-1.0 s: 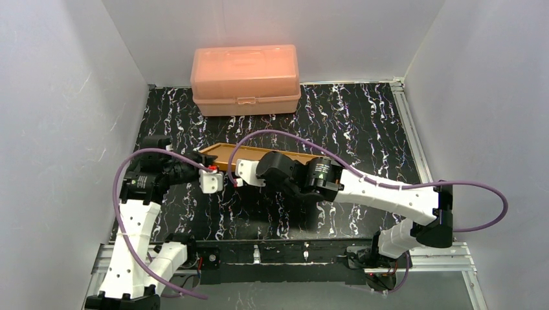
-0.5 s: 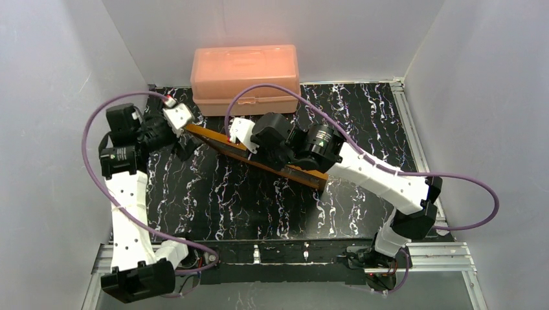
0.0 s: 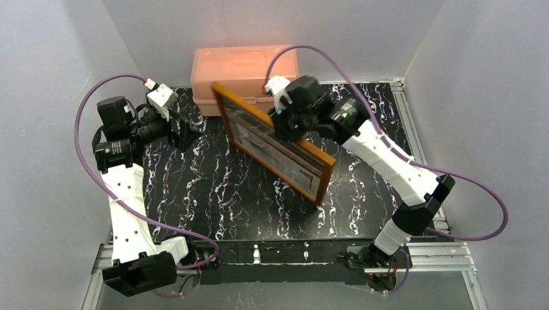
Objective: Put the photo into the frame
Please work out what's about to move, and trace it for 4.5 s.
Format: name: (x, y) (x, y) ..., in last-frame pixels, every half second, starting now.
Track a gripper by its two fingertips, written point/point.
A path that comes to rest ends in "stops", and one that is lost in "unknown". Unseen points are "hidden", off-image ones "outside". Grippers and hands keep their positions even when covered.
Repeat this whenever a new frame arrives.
wooden picture frame with photo: (274, 148) (286, 155) (282, 170) (278, 172) (278, 172) (279, 177) stops
robot's left gripper: (181, 115)/(202, 131) (185, 126)/(204, 140) (187, 136)/(205, 149) (188, 142)/(205, 155) (189, 145)/(206, 157) (188, 147)/(206, 155) (190, 167)/(209, 166) (190, 161)/(209, 159) (194, 162)/(214, 162) (193, 155)/(213, 155)
robot's right gripper: (275, 137)/(280, 132) (302, 137)/(308, 137) (314, 164)/(319, 166) (314, 169)/(318, 171) (317, 174)/(328, 179) (316, 162)/(337, 167) (342, 147)/(367, 152) (366, 149)/(389, 155) (364, 153)/(387, 159) (361, 154)/(385, 157)

